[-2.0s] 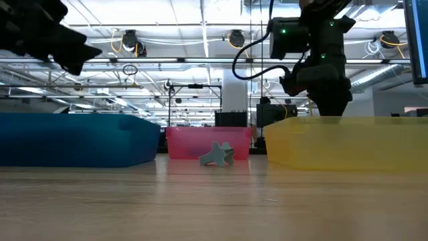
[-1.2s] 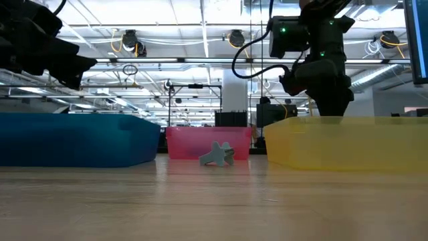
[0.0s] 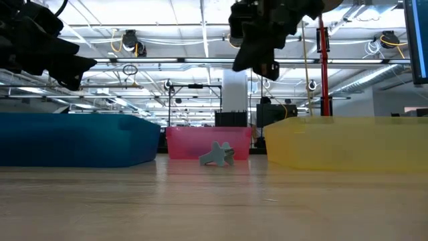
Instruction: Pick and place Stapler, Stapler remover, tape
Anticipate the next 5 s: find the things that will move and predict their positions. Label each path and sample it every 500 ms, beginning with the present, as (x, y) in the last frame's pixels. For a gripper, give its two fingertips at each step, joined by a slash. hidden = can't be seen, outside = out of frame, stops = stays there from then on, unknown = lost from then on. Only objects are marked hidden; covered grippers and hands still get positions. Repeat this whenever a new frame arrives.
robot's right gripper: (237, 69)/(237, 69) (213, 96)/(213, 96) (212, 106)/(213, 109) (223, 126)/(225, 131) (223, 136)/(225, 141) (222, 141)/(224, 147) (220, 149)/(222, 153) (227, 154)/(227, 155) (260, 89)/(261, 90) (376, 129)/(376, 129) (396, 152)/(401, 152)

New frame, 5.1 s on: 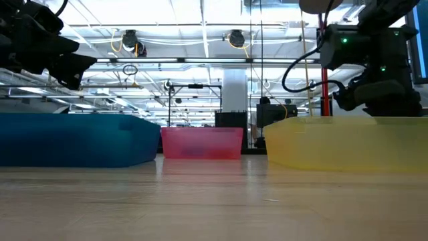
robot's left gripper: (95, 59)/(79, 45) (96, 60)/(82, 45) (96, 46)/(80, 31) (98, 44)/(83, 29) (100, 46)/(86, 32) (100, 50)/(85, 36) (100, 54)/(86, 42) (101, 54)/(88, 43) (104, 56)/(92, 46) stops
robot's right gripper: (397, 151)/(403, 151) (375, 121)/(387, 128) (357, 94)/(364, 103) (342, 70)/(345, 81) (344, 86)/(344, 98) (333, 81)/(332, 93) (330, 82)/(327, 93) (329, 81)/(325, 92) (326, 55)/(322, 69) stops

